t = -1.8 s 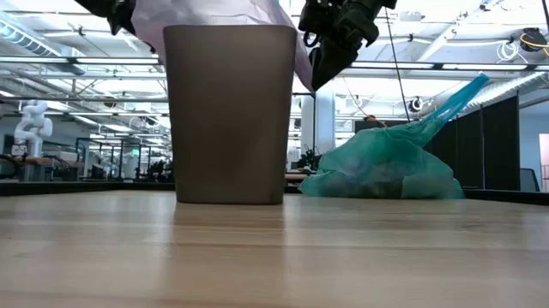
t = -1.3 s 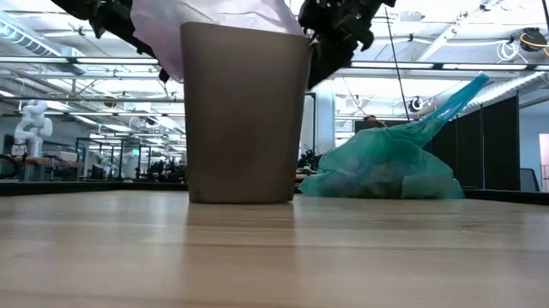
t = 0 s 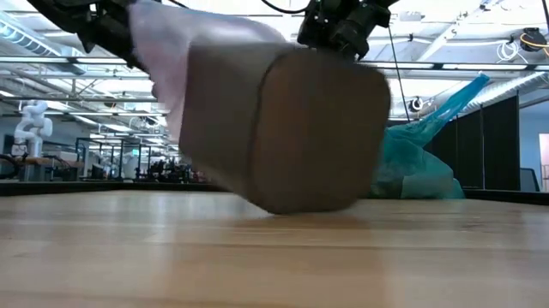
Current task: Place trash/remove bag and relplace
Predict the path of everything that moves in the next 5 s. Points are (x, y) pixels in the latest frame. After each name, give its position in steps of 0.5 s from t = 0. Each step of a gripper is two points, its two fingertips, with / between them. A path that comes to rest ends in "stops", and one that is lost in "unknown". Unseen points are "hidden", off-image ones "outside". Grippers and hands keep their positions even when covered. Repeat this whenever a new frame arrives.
dark grey trash bin: (283, 128) (297, 125) (297, 125) (297, 125) (298, 122) (295, 116) (286, 118) (286, 118) (286, 118) (285, 116) (258, 113)
pink trash bag with blue edge: (210, 86) (174, 147) (172, 163) (172, 163) (171, 163) stops
robot's left gripper: (211, 93)/(211, 93) (213, 82)/(213, 82) (217, 66)/(217, 62) (218, 55)/(217, 51) stops
robot's right gripper: (308, 105)/(308, 105) (309, 104)/(307, 106) (304, 72)/(299, 79) (283, 82)/(278, 92) (282, 84)/(275, 100) (276, 90)/(275, 90) (269, 82)/(269, 82) (273, 67)/(273, 67) (284, 65)/(279, 77) (281, 81)/(274, 98) (276, 83)/(268, 96)

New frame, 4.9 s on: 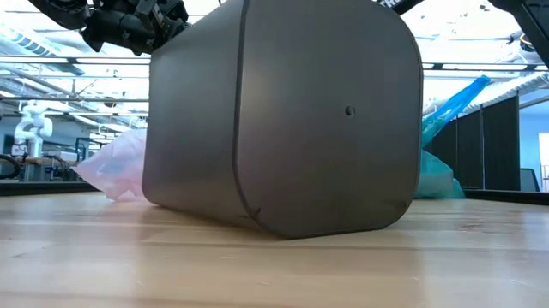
dark grey trash bin: (285, 114) (152, 112) (99, 111) (99, 110) (99, 110) (99, 110) (99, 110) (91, 109) (73, 107) (69, 103) (162, 53)
pink trash bag with blue edge: (163, 163) (184, 156) (195, 155) (198, 158) (202, 160) (202, 160) (202, 160) (202, 160) (202, 160) (202, 160) (221, 157)
robot's left gripper: (217, 54)/(217, 54) (217, 54)/(217, 54) (217, 54)/(217, 54) (218, 52)/(218, 51) (196, 49)/(196, 49) (163, 31)/(163, 31) outside outside outside outside outside
robot's right gripper: (279, 83)/(269, 100) (266, 97)/(266, 97) (260, 34)/(260, 34) (275, 65)/(275, 65) (284, 82)/(284, 82) (272, 70)/(272, 70) (246, 3)/(244, 13) (244, 63)/(245, 85) (218, 49)/(215, 78) (205, 52)/(204, 59) outside

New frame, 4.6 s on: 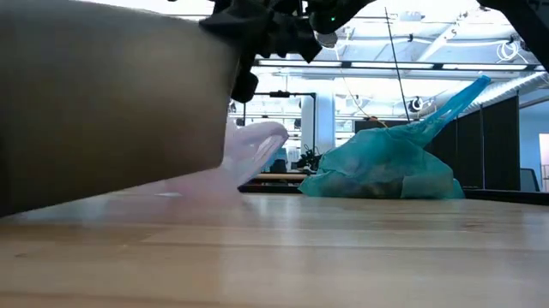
dark grey trash bin: (73, 96) (184, 43) (262, 64) (272, 76) (282, 89) (290, 98) stops
pink trash bag with blue edge: (204, 160) (225, 156) (223, 164) (223, 164) (223, 164) (223, 164) (223, 164) (223, 162) (224, 139) (226, 70) (234, 54)
robot's left gripper: outside outside outside outside outside outside (202, 4)/(202, 4) (197, 11)/(197, 11) (197, 18)/(197, 18) (195, 13)/(195, 13) outside
robot's right gripper: (202, 45)/(202, 47) outside outside (341, 28)/(341, 29) outside outside (265, 56)/(280, 70) (264, 78)/(281, 91) (222, 93)/(227, 102) outside outside

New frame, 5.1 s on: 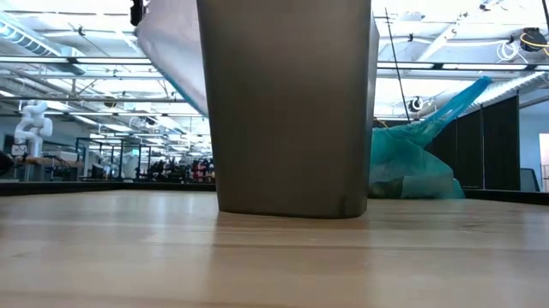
dark grey trash bin: (290, 98) (290, 98) (290, 98) (290, 98) (290, 98) (290, 98) (295, 98) (302, 98) (308, 98) stops
pink trash bag with blue edge: (236, 51) (244, 73) (252, 86) (257, 87) (255, 91) (253, 95) (252, 97) (250, 99) (258, 101) (305, 103) (347, 100)
robot's right gripper: outside (335, 72)/(335, 72) (352, 40)/(352, 41) outside (316, 18)/(316, 18) (332, 19)/(332, 19) (372, 81)/(372, 81) (331, 67)/(331, 67) outside (390, 15)/(390, 15) (386, 13)/(386, 13)

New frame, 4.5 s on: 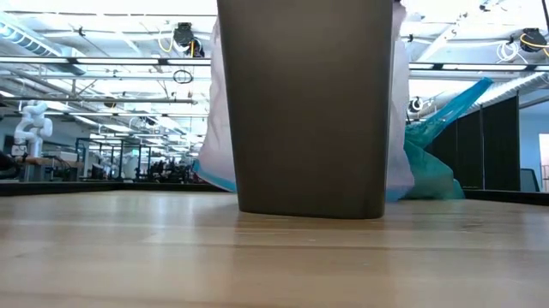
pink trash bag with blue edge: (305, 103) (347, 100) (383, 100) (401, 100) (401, 104) (401, 104) (401, 104) (398, 107) (366, 94) (330, 73) (352, 13)
robot's right gripper: (390, 15)/(390, 15) (386, 13)/(386, 13) outside outside outside outside outside/(543, 20) outside (487, 126)/(488, 126) outside outside

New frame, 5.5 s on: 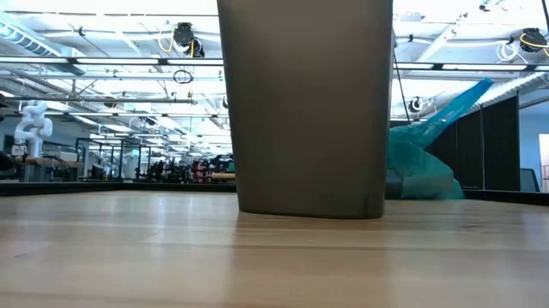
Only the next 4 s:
pink trash bag with blue edge: hidden hidden hidden hidden hidden hidden (269, 11) (243, 6) (223, 2)

